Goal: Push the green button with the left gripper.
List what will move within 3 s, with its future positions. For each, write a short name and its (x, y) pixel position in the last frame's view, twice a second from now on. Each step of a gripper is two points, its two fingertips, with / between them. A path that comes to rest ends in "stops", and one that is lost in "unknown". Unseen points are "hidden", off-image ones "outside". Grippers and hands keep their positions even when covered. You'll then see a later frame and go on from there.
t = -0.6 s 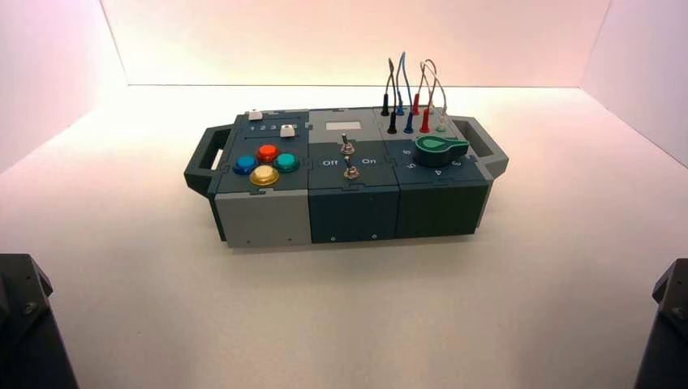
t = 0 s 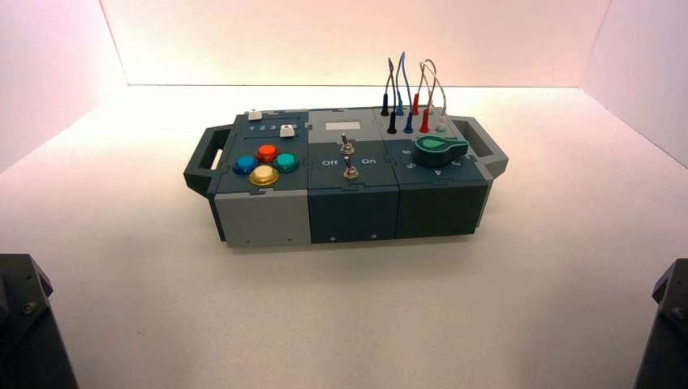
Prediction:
left black gripper: outside outside outside (295, 122)/(299, 121) (290, 152)/(296, 150) (289, 159)/(295, 158) (288, 102)/(294, 100)

